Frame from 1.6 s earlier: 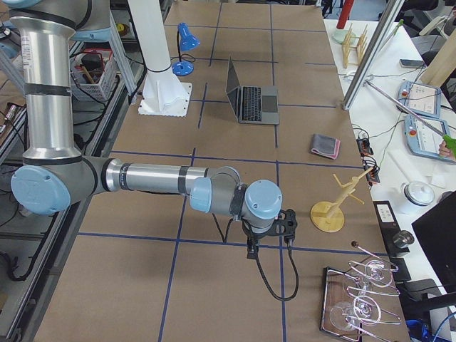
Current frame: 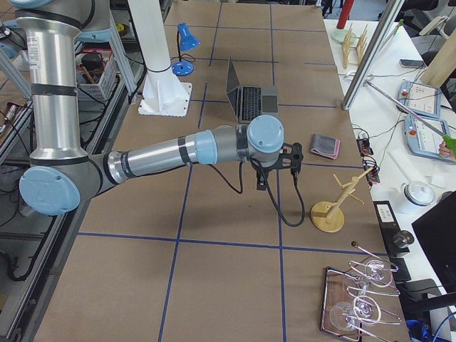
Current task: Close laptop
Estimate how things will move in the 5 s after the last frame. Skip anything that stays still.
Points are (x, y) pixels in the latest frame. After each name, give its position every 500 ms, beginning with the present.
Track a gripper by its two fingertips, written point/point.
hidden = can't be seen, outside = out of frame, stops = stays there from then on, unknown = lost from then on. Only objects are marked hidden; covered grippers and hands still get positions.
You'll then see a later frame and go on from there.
robot's left gripper: outside (243, 9)/(244, 9) (231, 26)/(231, 26) (222, 42)/(222, 42) (221, 55)/(221, 55) (223, 64)/(223, 64) (224, 69)/(224, 70) (229, 67)/(229, 67) (238, 63)/(238, 63) (247, 67)/(247, 67) (254, 70)/(254, 70)
robot's right gripper: (263, 159)/(261, 183) (246, 128)/(246, 135) (229, 108)/(229, 108) (218, 93)/(218, 93) (210, 89)/(210, 89) (215, 88)/(215, 88) (220, 88)/(220, 88) (225, 86)/(225, 86) (234, 85)/(234, 85) (247, 87)/(247, 87) (260, 91)/(260, 91)

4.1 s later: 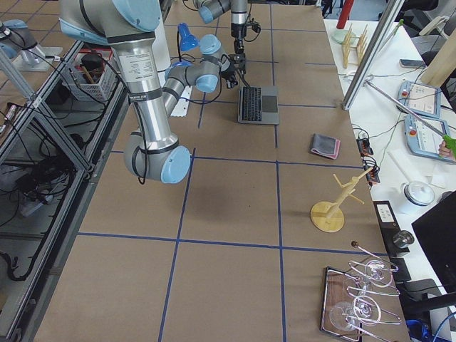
robot's left gripper: (240, 64)/(240, 64) (248, 67)/(248, 67) (256, 72)/(256, 72) (265, 78)/(265, 78) (268, 84)/(268, 84) (270, 88)/(270, 88) (271, 88)/(271, 88) (273, 74)/(276, 78) (275, 47)/(279, 51) (272, 17)/(272, 22) outside/(262, 3)
robot's right gripper: (236, 84)/(236, 84) (250, 88)/(250, 88) (262, 92)/(262, 92) (266, 97)/(266, 97) (270, 99)/(270, 99) (276, 94)/(276, 94) (278, 92)/(278, 92) (278, 90)/(277, 97) (270, 92)/(269, 107) (260, 124)/(263, 139) (256, 159)/(262, 178)

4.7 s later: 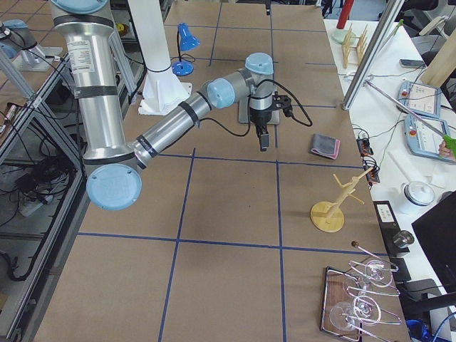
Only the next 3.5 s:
robot's left gripper: (269, 10)/(269, 16) outside outside stops
robot's right gripper: (259, 136)/(263, 152) (253, 170)/(258, 190) (245, 187)/(249, 210) (241, 210)/(239, 236) (241, 216)/(238, 242) stops

